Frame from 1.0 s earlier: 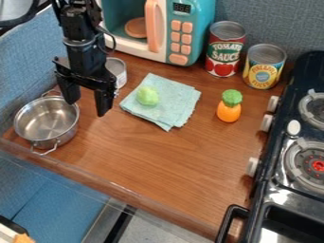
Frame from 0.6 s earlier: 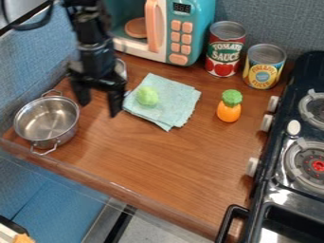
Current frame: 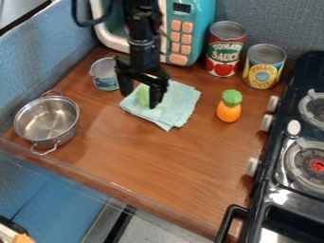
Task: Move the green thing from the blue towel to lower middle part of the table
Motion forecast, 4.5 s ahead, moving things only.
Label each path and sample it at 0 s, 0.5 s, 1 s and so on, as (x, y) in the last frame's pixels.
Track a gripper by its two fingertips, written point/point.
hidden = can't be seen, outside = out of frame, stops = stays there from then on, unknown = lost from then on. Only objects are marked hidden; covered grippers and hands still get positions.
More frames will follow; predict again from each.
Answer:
green ball: (147, 96) (146, 95) (141, 94) (137, 102) (139, 103) (143, 102) (143, 102) (142, 99) (128, 107) (98, 146)
light blue towel: (161, 101) (161, 101) (158, 101) (158, 101) (158, 101) (158, 101) (158, 101) (157, 102) (154, 104) (154, 104)
black robot gripper: (126, 96)/(153, 108) (130, 97)/(153, 106) (128, 97)/(148, 106) (127, 99)/(135, 103) (120, 97)/(135, 103) (112, 95)/(138, 105) (122, 100)/(147, 110) (127, 102)/(150, 110) (114, 110)/(137, 119) (86, 149)/(109, 159)

